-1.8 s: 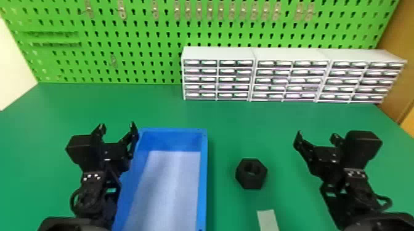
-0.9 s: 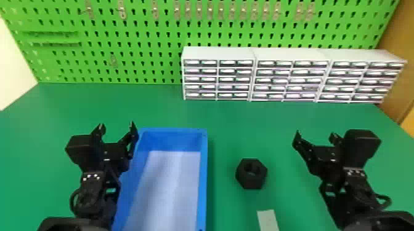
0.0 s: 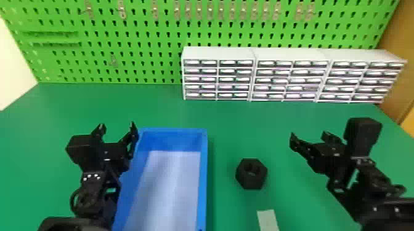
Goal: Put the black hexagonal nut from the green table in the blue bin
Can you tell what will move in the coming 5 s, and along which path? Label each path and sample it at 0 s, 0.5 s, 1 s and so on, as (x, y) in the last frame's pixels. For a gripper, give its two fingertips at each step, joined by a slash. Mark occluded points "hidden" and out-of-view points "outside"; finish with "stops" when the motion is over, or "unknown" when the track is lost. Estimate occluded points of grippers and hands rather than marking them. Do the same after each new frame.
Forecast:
robot's right gripper: (293, 134)/(321, 133) (287, 136)/(313, 133) (284, 147)/(308, 144) (280, 153)/(304, 149) (278, 157)/(302, 152) (276, 161)/(299, 155) (274, 165)/(296, 157) (276, 169)/(296, 159) (287, 160)/(308, 151) (281, 156)/(301, 146) (271, 157)/(290, 146)

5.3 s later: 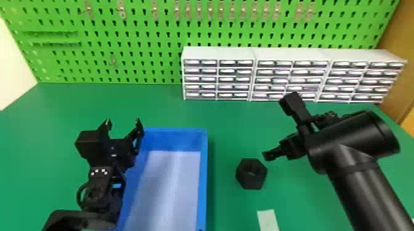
black hexagonal nut: (251, 174) (251, 174) (251, 174) (251, 174) (253, 174) (257, 173) (263, 169) (269, 160) (274, 143) (269, 124) (254, 104)
robot's right gripper: (264, 155)/(282, 145) (255, 163)/(273, 152) (253, 164)/(270, 153) (253, 167)/(270, 156) (255, 172)/(271, 161) (263, 173)/(268, 169) (265, 172)/(271, 169) (273, 156)/(277, 154) (281, 142)/(285, 140) (278, 115)/(283, 114) (259, 100)/(263, 99)

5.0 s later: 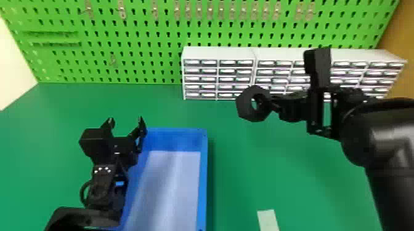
black hexagonal nut: (254, 104) (224, 110) (197, 122) (178, 138) (171, 152) (177, 158) stops
robot's left gripper: (113, 118)/(139, 117) (113, 118)/(139, 117) (111, 117)/(137, 116) (108, 116)/(134, 115) (104, 115)/(131, 114) (105, 114)/(132, 112) (105, 113)/(132, 112) (104, 115)/(131, 113) (104, 115)/(131, 114) (106, 115)/(132, 113) (110, 116)/(136, 115)
robot's right gripper: (259, 100)/(263, 99) (230, 104)/(234, 102) (201, 117)/(205, 114) (183, 132)/(187, 129) (170, 148)/(178, 143) (170, 153)/(192, 137) (193, 132)/(217, 120) (230, 102)/(254, 96) (267, 86)/(296, 84) (289, 94)/(322, 95) (295, 115)/(331, 117)

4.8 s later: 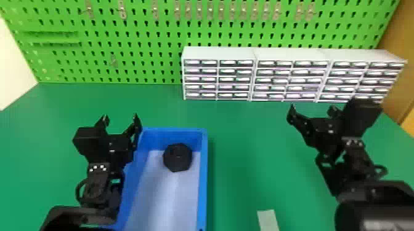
robot's left gripper: (108, 115)/(134, 114) (116, 118)/(142, 117) (115, 123)/(141, 121) (111, 120)/(137, 118) (110, 114)/(136, 113) (107, 117)/(133, 115) (110, 119)/(136, 118) (111, 120)/(137, 119) (115, 123)/(140, 121) (117, 120)/(142, 119) (117, 119)/(142, 118)
robot's right gripper: (293, 106)/(328, 107) (297, 124)/(333, 126) (295, 125)/(332, 126) (297, 121)/(335, 123) (297, 117)/(335, 119) (298, 120)/(336, 122) (298, 125)/(335, 127) (295, 125)/(332, 127) (293, 129)/(330, 130) (298, 128)/(335, 130) (300, 128)/(337, 130)

